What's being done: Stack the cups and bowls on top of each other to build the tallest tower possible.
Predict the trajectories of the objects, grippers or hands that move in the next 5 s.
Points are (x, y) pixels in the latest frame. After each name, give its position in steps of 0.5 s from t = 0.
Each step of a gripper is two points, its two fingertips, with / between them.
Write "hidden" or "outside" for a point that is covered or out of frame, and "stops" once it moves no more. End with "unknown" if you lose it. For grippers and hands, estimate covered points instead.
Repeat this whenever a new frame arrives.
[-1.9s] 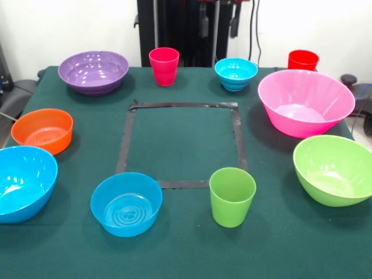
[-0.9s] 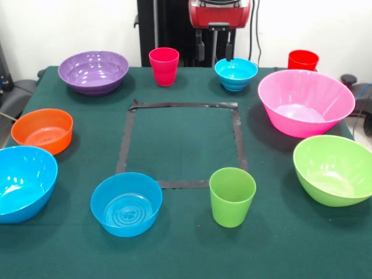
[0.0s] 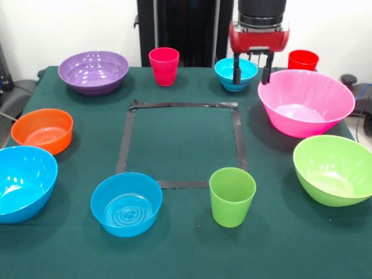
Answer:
large pink bowl: (306, 103) (306, 103) (306, 103) (306, 103) (308, 103) (313, 102) (313, 102) (315, 104) (318, 106) (301, 112) (267, 130)
large green bowl: (336, 170) (336, 170) (336, 170) (336, 170) (336, 170) (336, 170) (336, 170) (336, 170) (336, 170) (335, 176) (338, 188)
gripper: (264, 83)/(242, 83) (274, 87)/(254, 87) (285, 96)/(265, 97) (276, 107)/(256, 107) (273, 109)/(254, 109) (286, 106)/(268, 106) (283, 112)/(264, 112) (277, 117)/(269, 117) (279, 114)/(274, 114) (260, 114)/(260, 114) (227, 135)/(227, 135)

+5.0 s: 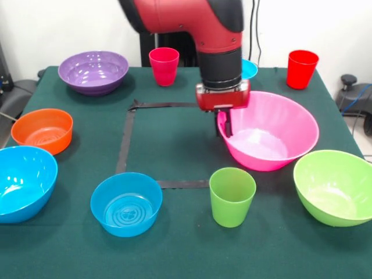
large pink bowl: (267, 130) (261, 131) (227, 124) (203, 121) (195, 122) (196, 122) (195, 123) (195, 123) (191, 122) (186, 123) (185, 123)
gripper: (226, 136)/(226, 136) (219, 134)/(219, 134) (186, 123)/(186, 123) (164, 120)/(164, 120) (163, 124)/(163, 124) (163, 125)/(163, 125) (162, 127)/(162, 127) (162, 127)/(162, 127) (157, 125)/(157, 125) (153, 125)/(153, 125) (153, 126)/(153, 126)

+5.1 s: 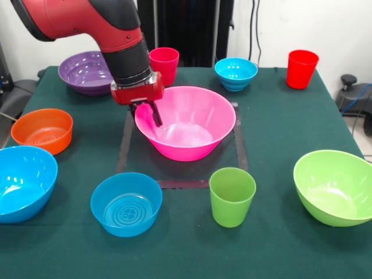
gripper: (157, 125)/(149, 127) (157, 121)/(139, 123) (147, 101)/(127, 103) (137, 89)/(116, 90) (128, 126)/(105, 129) (114, 157)/(91, 161) (83, 170)/(60, 175) (69, 183)/(43, 189) (61, 190)/(35, 196) (36, 184)/(10, 189) (13, 171)/outside

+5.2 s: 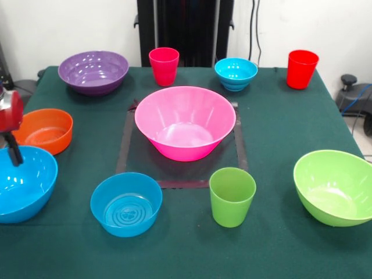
large blue bowl: (17, 184) (17, 184) (17, 184) (17, 184) (17, 184) (17, 184) (17, 184) (16, 184) (16, 185) (16, 183) (11, 170)
gripper: (17, 165)/outside (43, 154)/(16, 157) (59, 158)/(33, 162) (66, 164)/(40, 168) (65, 171)/(39, 174) (67, 173)/(42, 176) (72, 171)/(48, 174) (59, 172)/(59, 172) (61, 173)/(61, 173) (62, 172)/(62, 172) (51, 158)/(51, 158)

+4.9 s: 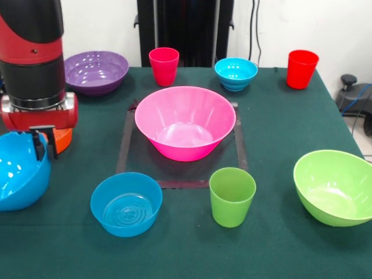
large blue bowl: (12, 171) (4, 159) (12, 134) (44, 100) (99, 81) (135, 91) (153, 100) (169, 92) (178, 89) (177, 90) (176, 92)
gripper: (51, 158)/(51, 158) (38, 146)/(38, 146) (46, 121)/(46, 121) (97, 84)/(97, 84) (152, 71)/(152, 71) (176, 90)/(176, 90) (187, 102)/(187, 102) (204, 92)/(204, 92) (214, 90)/(214, 90) (206, 92)/(206, 92) (206, 95)/(206, 95)

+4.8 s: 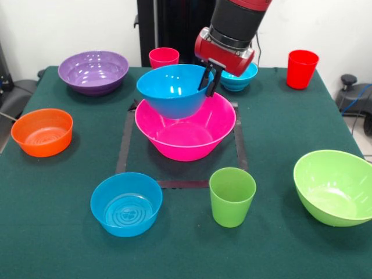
large blue bowl: (175, 91) (177, 93) (181, 104) (184, 119) (185, 122) stops
gripper: (205, 94)/(205, 94) (207, 96)/(207, 96) (212, 101)/(210, 101) (223, 113)/(204, 103) (232, 108)/(213, 97) (270, 94)/(248, 83) (310, 106)/(283, 95) (263, 144)/(238, 132) (235, 169)/(213, 156) (249, 176)/(226, 163) (256, 175)/(232, 163)

